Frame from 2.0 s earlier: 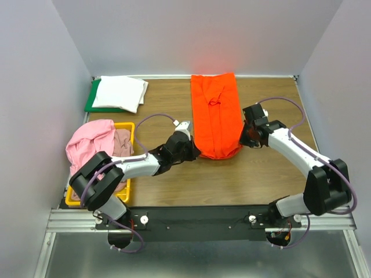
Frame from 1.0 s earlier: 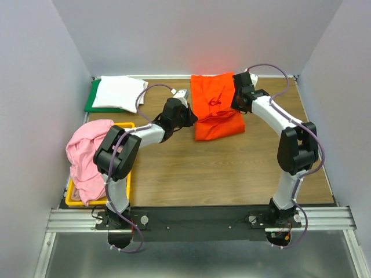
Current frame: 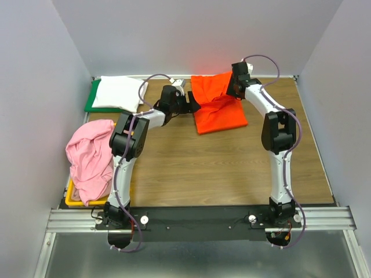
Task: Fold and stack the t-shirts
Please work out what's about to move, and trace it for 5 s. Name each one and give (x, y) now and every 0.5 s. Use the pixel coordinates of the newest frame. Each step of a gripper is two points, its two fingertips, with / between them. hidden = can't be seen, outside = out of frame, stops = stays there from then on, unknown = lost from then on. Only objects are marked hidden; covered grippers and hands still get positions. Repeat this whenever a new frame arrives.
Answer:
orange t-shirt: (217, 104) (217, 104) (217, 104) (217, 104) (217, 104) (217, 104) (218, 104) (220, 105) (222, 106) (224, 107) (227, 110)
robot's left gripper: (189, 106)/(199, 106) (186, 110)/(198, 110) (189, 112)/(200, 113) (191, 108)/(201, 109) (191, 105)/(201, 106) (189, 104)/(198, 104) (193, 105)/(196, 105) (195, 105)/(195, 105) (198, 105)/(198, 105) (201, 103)/(201, 103) (208, 101)/(208, 101)
robot's right gripper: (229, 94)/(238, 96) (230, 96)/(243, 99) (235, 101)/(243, 103) (233, 101)/(238, 103) (233, 105)/(236, 105) (234, 105)/(235, 105) (235, 106)/(235, 106) (239, 102)/(239, 102) (241, 106)/(241, 106) (244, 109)/(244, 109) (248, 116)/(248, 116)

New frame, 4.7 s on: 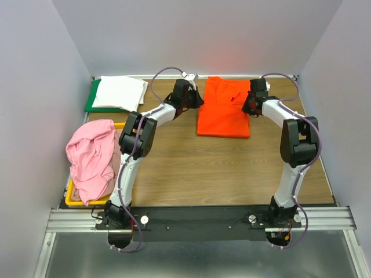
orange t-shirt: (225, 108) (228, 111) (229, 111) (230, 112) (230, 112) (226, 113) (217, 118) (210, 128) stops
robot's left gripper: (203, 102)/(203, 102) (208, 98)/(214, 98) (197, 112)/(208, 114) (192, 120)/(203, 122) (196, 128)/(204, 129) (201, 131)/(201, 131) (188, 144)/(188, 144) (182, 151)/(182, 151) (180, 152)/(187, 152) (179, 155)/(186, 155) (180, 156)/(186, 156)
robot's right gripper: (245, 111)/(245, 111) (248, 119)/(250, 119) (247, 124)/(255, 129) (245, 129)/(250, 131) (245, 130)/(245, 130) (244, 130)/(244, 130) (230, 132)/(230, 132) (231, 145)/(238, 147) (236, 151)/(245, 154) (232, 161)/(241, 164) (232, 163)/(238, 165)

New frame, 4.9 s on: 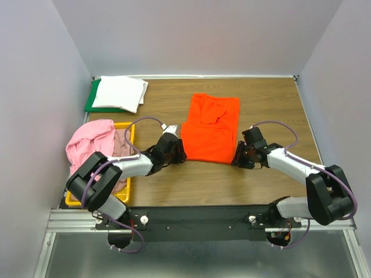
orange t-shirt: (210, 129) (210, 129) (207, 137) (206, 143) (206, 145) (206, 145) (206, 145) (207, 144) (207, 143) stops
robot's left gripper: (180, 156)/(186, 156) (182, 157)/(186, 157) (186, 167)/(186, 167) (181, 177)/(191, 176) (168, 150)/(178, 148) (171, 147)/(179, 146) (174, 148)/(181, 147) (179, 146)/(180, 146) (182, 142)/(182, 142) (185, 138)/(185, 138) (187, 137)/(187, 137)
robot's right gripper: (232, 163)/(238, 165) (231, 163)/(234, 164) (233, 165)/(233, 165) (234, 170)/(241, 173) (229, 137)/(237, 139) (224, 132)/(231, 133) (222, 135)/(228, 136) (224, 137)/(224, 137) (225, 133)/(225, 133) (231, 131)/(231, 131) (232, 133)/(232, 133)

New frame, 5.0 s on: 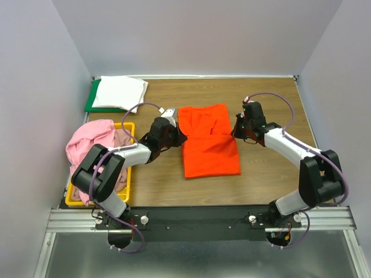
orange t-shirt: (209, 141) (208, 139) (208, 139) (208, 139) (208, 139) (208, 139) (207, 139) (205, 142) (203, 145) (200, 147) (204, 148)
robot's left gripper: (187, 137)/(187, 137) (179, 137)/(187, 137) (174, 135)/(187, 135) (179, 167)/(190, 168) (180, 170)/(191, 170) (182, 170)/(190, 170) (187, 172)/(191, 172) (187, 177)/(190, 177) (192, 184)/(192, 184) (189, 186)/(189, 186) (190, 182)/(190, 182)
robot's right gripper: (232, 133)/(232, 133) (227, 131)/(233, 132) (226, 133)/(240, 135) (231, 159)/(243, 163) (234, 168)/(242, 171) (237, 171)/(239, 172) (237, 171)/(238, 172) (237, 171)/(238, 172) (238, 170)/(238, 170) (238, 165)/(238, 165) (242, 160)/(242, 160)

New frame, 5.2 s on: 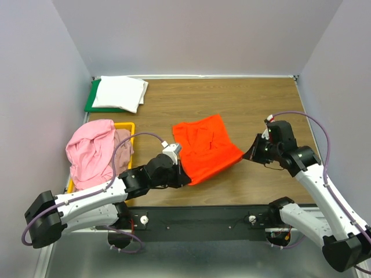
orange t-shirt: (205, 149) (209, 144) (209, 133) (211, 133) (214, 143) (218, 151) (215, 144) (209, 135) (200, 133) stops
robot's left gripper: (191, 180)/(191, 180) (201, 172)/(201, 172) (199, 156)/(199, 156) (204, 152)/(204, 152) (206, 169)/(206, 169) (209, 176)/(209, 176) (202, 158)/(202, 158) (191, 143)/(191, 143) (169, 131)/(177, 127) (165, 140)/(177, 136) (174, 145)/(186, 143)
robot's right gripper: (244, 156)/(244, 156) (247, 138)/(247, 138) (241, 118)/(241, 118) (240, 113)/(240, 113) (250, 129)/(250, 129) (246, 131)/(246, 131) (240, 117)/(240, 117) (229, 102)/(229, 102) (206, 96)/(219, 97) (205, 119)/(217, 118) (204, 132)/(215, 131)

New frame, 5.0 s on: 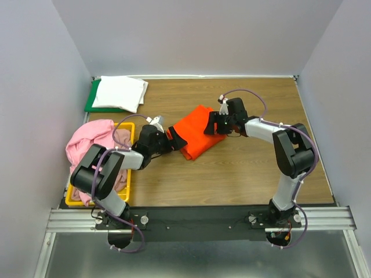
orange t-shirt: (199, 132) (201, 133) (198, 127) (196, 121) (178, 109) (153, 101) (137, 96) (131, 89) (126, 85) (122, 87) (121, 92)
robot's left gripper: (174, 145)/(186, 142) (183, 141)/(194, 138) (191, 142)/(194, 141) (187, 127)/(187, 127) (162, 102)/(162, 102) (140, 90)/(140, 90) (124, 85)/(124, 85) (117, 78)/(117, 78) (115, 75)/(115, 75) (102, 80)/(109, 84) (89, 76)/(109, 78)
robot's right gripper: (204, 133)/(215, 132) (205, 135)/(216, 135) (206, 138)/(216, 138) (210, 143)/(221, 142) (213, 140)/(225, 139) (214, 141)/(225, 140) (214, 141)/(225, 140) (214, 141)/(225, 140) (214, 141)/(225, 140) (214, 142)/(226, 141) (215, 137)/(228, 136)

